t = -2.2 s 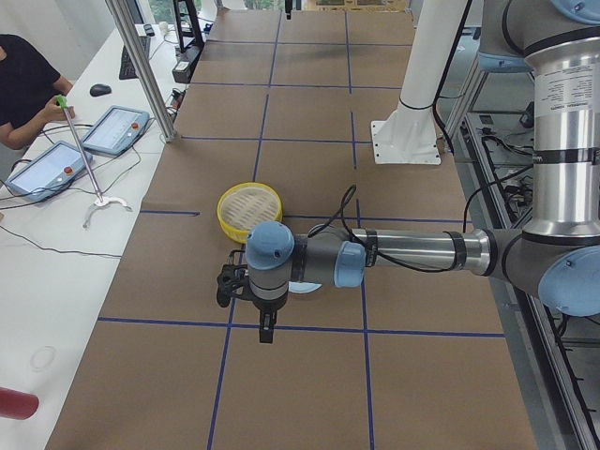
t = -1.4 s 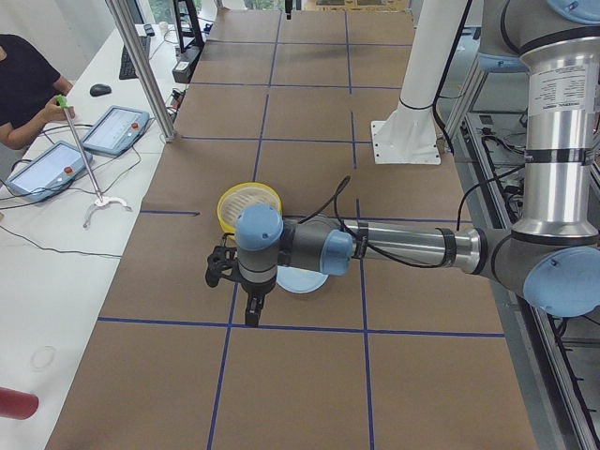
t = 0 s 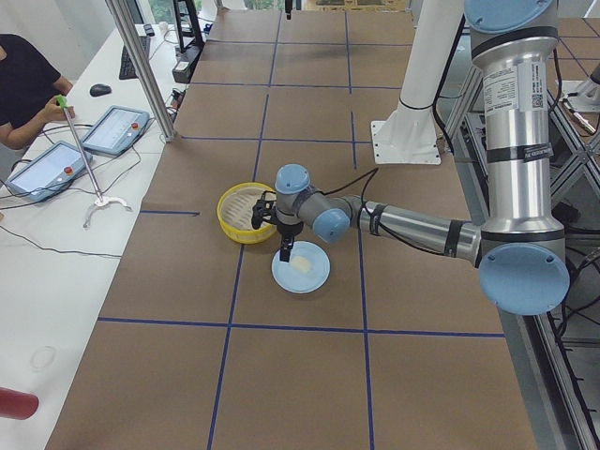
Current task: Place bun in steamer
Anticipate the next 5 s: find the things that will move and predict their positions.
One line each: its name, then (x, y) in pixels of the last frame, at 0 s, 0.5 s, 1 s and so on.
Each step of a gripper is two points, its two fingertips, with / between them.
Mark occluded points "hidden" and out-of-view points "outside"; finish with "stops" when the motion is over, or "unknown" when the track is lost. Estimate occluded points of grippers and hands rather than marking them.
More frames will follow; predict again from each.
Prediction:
cream-colored bun: (301, 264) (301, 264) (301, 264) (301, 264) (301, 264) (301, 262) (301, 260) (292, 251) (263, 224) (245, 201) (248, 193)
robot's left gripper: (285, 261)/(290, 237) (291, 273)/(296, 249) (295, 278)/(300, 255) (299, 277)/(303, 254) (300, 274)/(303, 259) (300, 269)/(301, 262) (300, 265)/(301, 260) (292, 253)/(294, 248) (261, 236)/(263, 231) (241, 197)/(243, 192) (252, 191)/(254, 187)

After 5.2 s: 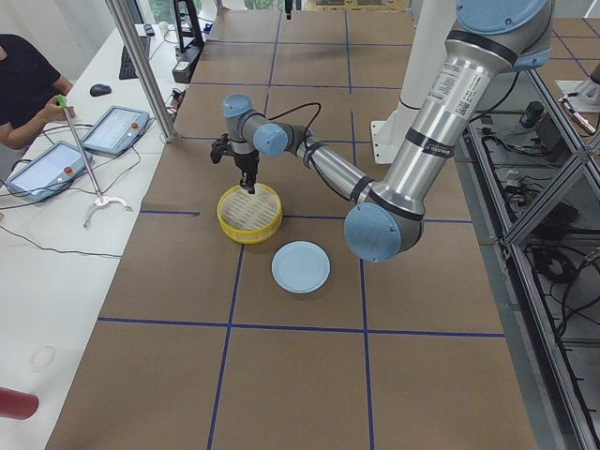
cream-colored bun: (249, 189) (252, 197) (254, 205) (255, 206) (256, 207) (256, 207) (256, 207) hidden hidden hidden (256, 207)
robot's left gripper: (252, 196)/(253, 192) (252, 207)/(253, 203) (256, 211)/(258, 206) (254, 215)/(259, 201) (250, 207)/(256, 189) (245, 193)/(253, 174) (225, 214)/(237, 193) (223, 276)/(239, 249) (252, 330)/(263, 297) (259, 342)/(268, 308) (265, 346)/(271, 312)

